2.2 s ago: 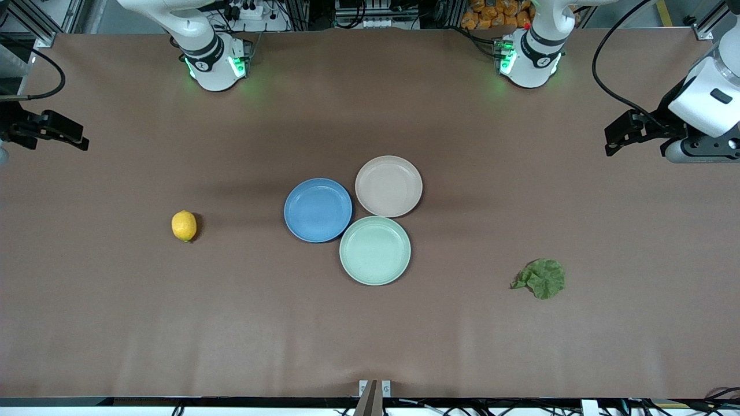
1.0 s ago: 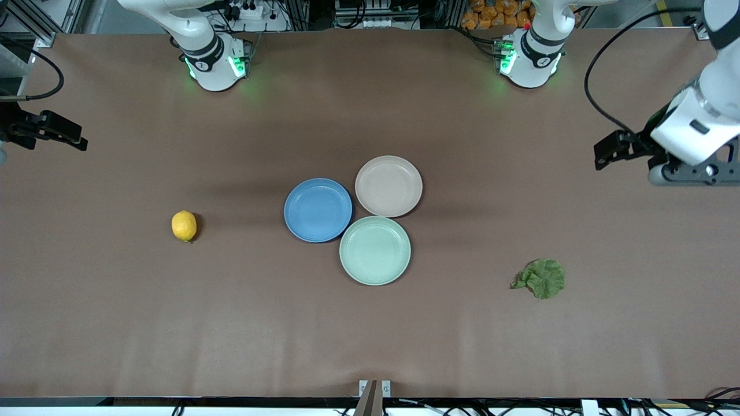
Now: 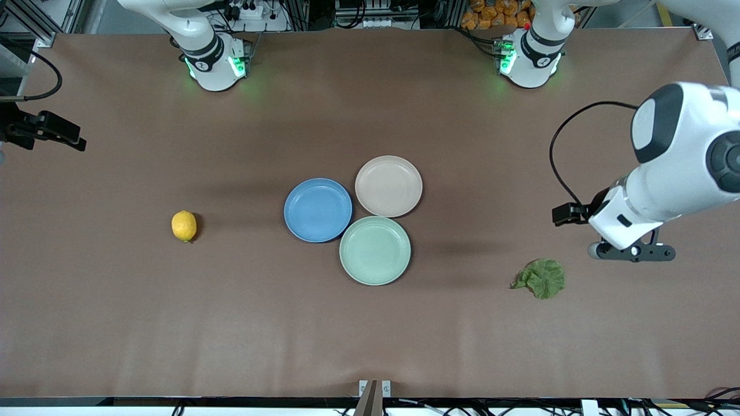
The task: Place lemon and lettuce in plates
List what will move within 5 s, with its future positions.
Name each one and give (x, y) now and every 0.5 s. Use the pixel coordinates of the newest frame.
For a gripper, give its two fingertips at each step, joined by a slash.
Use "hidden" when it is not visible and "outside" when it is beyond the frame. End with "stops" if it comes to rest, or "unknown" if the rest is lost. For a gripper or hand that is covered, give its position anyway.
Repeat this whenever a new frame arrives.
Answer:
robot's left gripper: (558, 222)/(599, 224) (558, 239)/(598, 239) (541, 259)/(578, 260) (528, 266)/(562, 268) (524, 268)/(557, 271) (521, 268)/(554, 273) (521, 268)/(553, 276) (520, 267)/(551, 276) (522, 272)/(548, 279) (532, 277)/(534, 278) (523, 279)/(525, 279)
robot's right gripper: (36, 145)/(83, 146) (43, 151)/(89, 152) (64, 173)/(108, 174) (86, 196)/(127, 197) (106, 206)/(144, 207) (121, 213)/(157, 213) (133, 220)/(167, 219) (147, 224)/(178, 224) (150, 229)/(181, 228) (158, 229)/(188, 229) (165, 230)/(195, 230)

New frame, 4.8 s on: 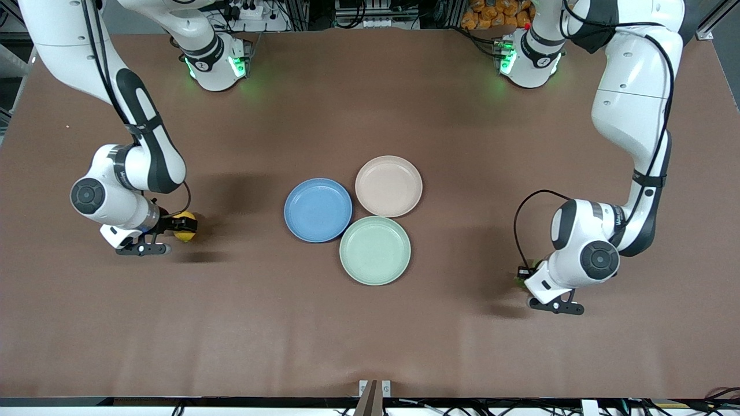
yellow lemon: (184, 225) (184, 225) (184, 225) (184, 225) (184, 225) (185, 225) (190, 227) (205, 228) (232, 226) (266, 219) (287, 211)
green lettuce leaf: (540, 278) (527, 270) (514, 261) hidden hidden hidden (393, 183) (390, 182) stops
robot's left gripper: (530, 279)/(532, 279) (521, 276)/(523, 277) (508, 259)/(510, 259) (468, 243)/(470, 243) (443, 217)/(445, 217) (420, 194)/(422, 194) (401, 178)/(403, 178) (393, 171)/(396, 171) (379, 169)/(404, 166) (402, 200)/(434, 194) (433, 223)/(466, 214)
robot's right gripper: (163, 230)/(192, 229) (167, 231)/(197, 230) (170, 233)/(199, 232) (173, 232)/(201, 231) (179, 233)/(198, 232) (180, 233)/(198, 232) (184, 234)/(201, 233) (199, 236)/(217, 233) (229, 234)/(246, 233) (260, 226)/(278, 228) (284, 216)/(302, 218)

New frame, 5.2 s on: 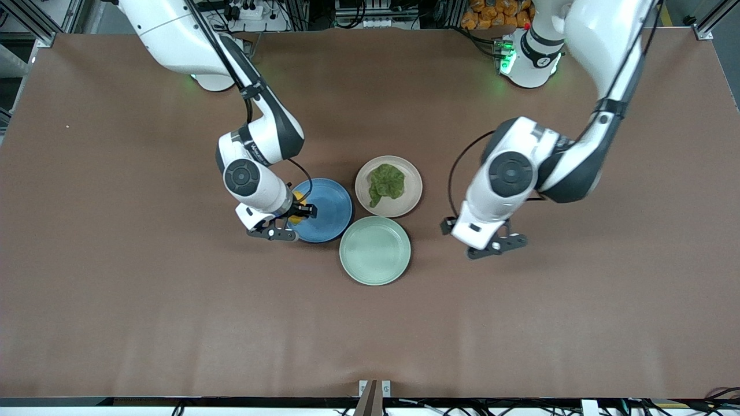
yellow lemon: (296, 208) (307, 209) (317, 211) stops
robot's left gripper: (453, 231)/(487, 222) (484, 219)/(521, 214) (513, 194)/(552, 194) (537, 182)/(578, 181) (562, 178)/(606, 176) (568, 161)/(615, 163) (593, 143)/(641, 146) (594, 144)/(642, 146) (598, 149)/(648, 151) stops
robot's right gripper: (289, 213)/(307, 215) (303, 214)/(321, 216) (310, 216)/(327, 217) (307, 217)/(330, 219) (305, 217)/(332, 219) (302, 219)/(332, 222) (285, 225)/(316, 229) (251, 238)/(284, 238) (223, 241)/(258, 239) (175, 242)/(212, 239) (149, 228)/(186, 224)

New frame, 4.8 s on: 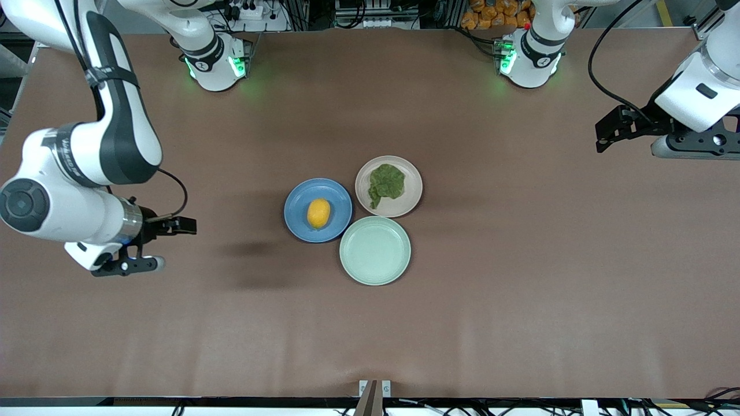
robot's right gripper: (157, 235)/(193, 230) (134, 220)/(171, 217) (106, 205)/(145, 203) (78, 191)/(119, 189) (52, 171)/(96, 169) (32, 159)/(78, 157) (27, 156)/(76, 155) (27, 153)/(76, 152) (28, 154)/(78, 153) (26, 163)/(76, 161) (26, 164)/(77, 162)

